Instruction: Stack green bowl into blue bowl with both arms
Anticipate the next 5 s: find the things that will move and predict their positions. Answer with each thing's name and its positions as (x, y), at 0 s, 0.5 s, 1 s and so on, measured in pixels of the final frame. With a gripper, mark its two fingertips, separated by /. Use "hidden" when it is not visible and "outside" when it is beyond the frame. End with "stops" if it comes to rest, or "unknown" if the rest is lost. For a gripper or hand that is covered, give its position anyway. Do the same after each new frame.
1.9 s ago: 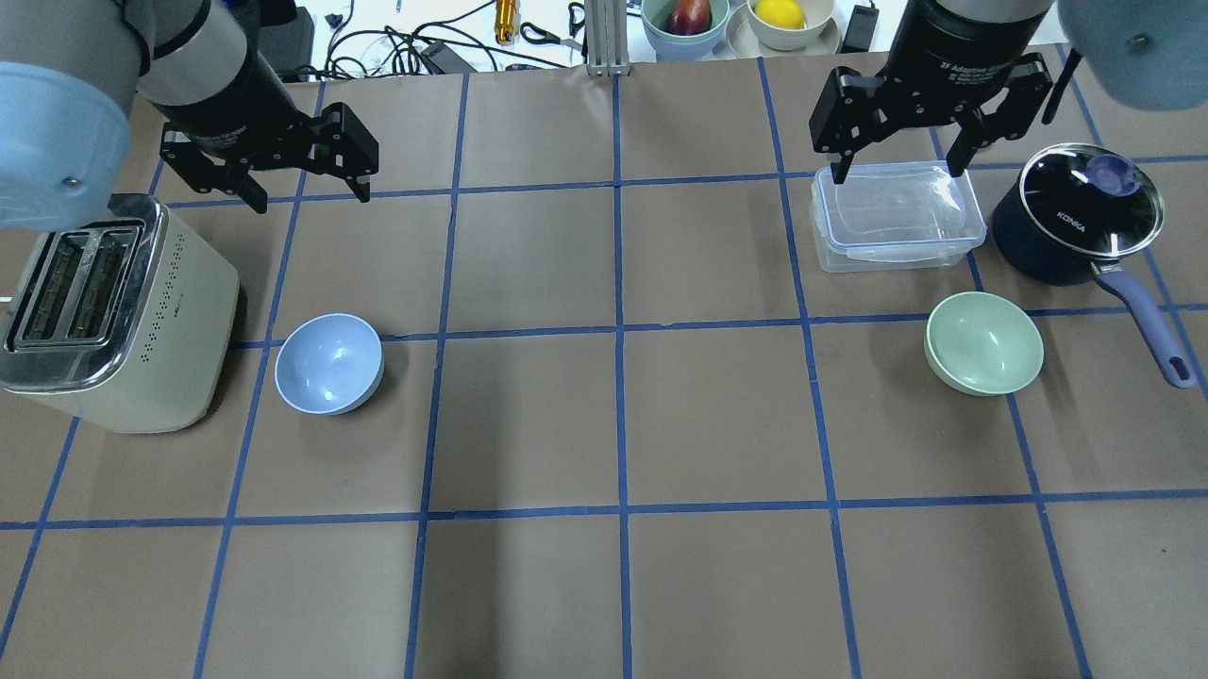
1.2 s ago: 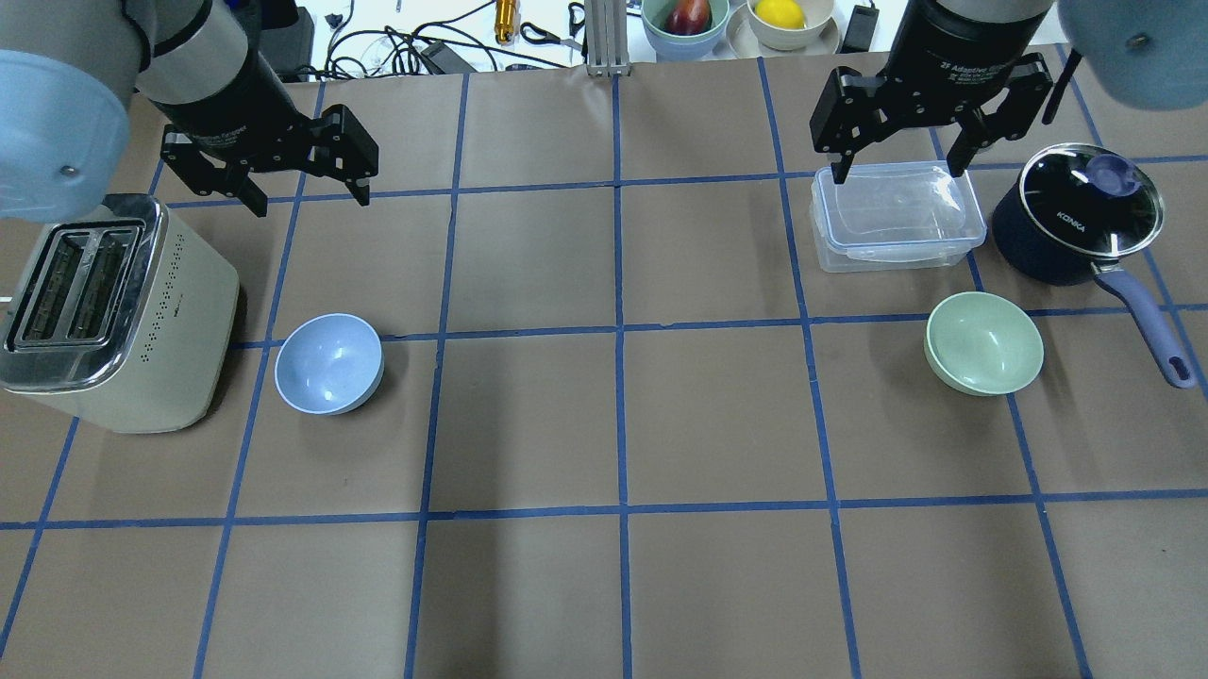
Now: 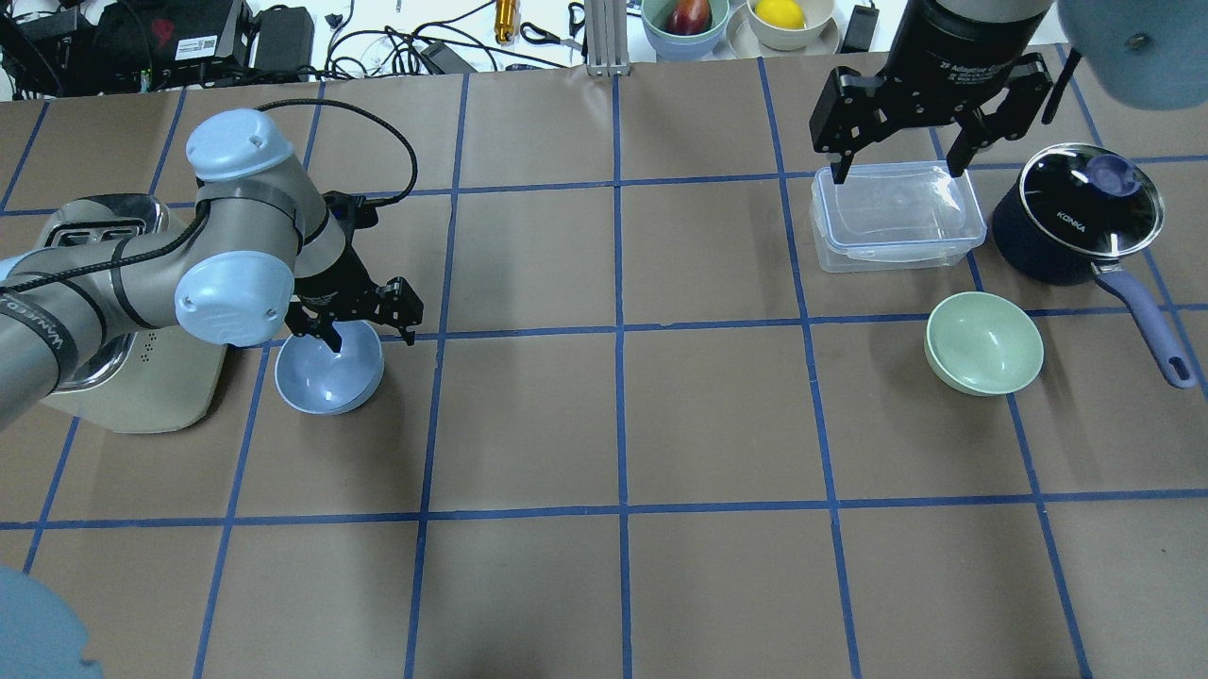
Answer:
blue bowl: (328, 364) (328, 364) (332, 369) (443, 345) (560, 319) (600, 324) (593, 310) (607, 302) stops
robot's left gripper: (343, 346)/(410, 338) (361, 369)/(409, 360) (384, 364)/(391, 362) (438, 310)/(442, 309) (606, 294)/(610, 293) (646, 303)/(649, 302) (631, 296)/(637, 295) (587, 267)/(632, 260) (460, 215)/(534, 205) (282, 214)/(368, 210) (226, 184)/(320, 182)
robot's right gripper: (840, 175)/(946, 170) (840, 175)/(946, 169) (841, 174)/(947, 169) (842, 174)/(948, 169) (842, 175)/(948, 169) (842, 175)/(948, 170) (845, 177)/(951, 172) (913, 187)/(1015, 175) (991, 262)/(1077, 254) (1018, 322)/(1091, 316) (1010, 349)/(1063, 347)

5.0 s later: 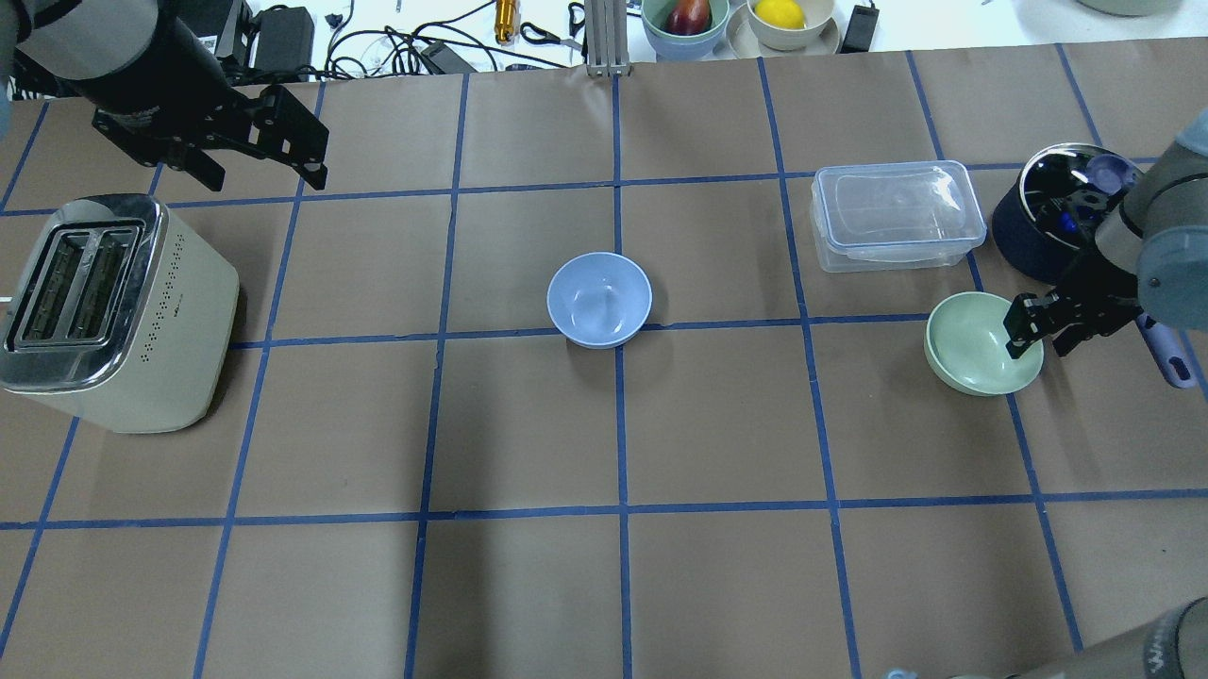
green bowl: (983, 343) (980, 339) (929, 305) (819, 262) (682, 232) (620, 235) (601, 265) (602, 290) stops
robot's right gripper: (1010, 348)/(1065, 346) (1028, 351)/(1033, 351) (998, 302)/(1001, 302) (861, 258)/(864, 258) (720, 226)/(723, 226) (661, 238)/(663, 238) (651, 266)/(654, 266) (646, 271)/(663, 271) (675, 211)/(745, 206) (741, 151)/(832, 138) (805, 148)/(902, 137)

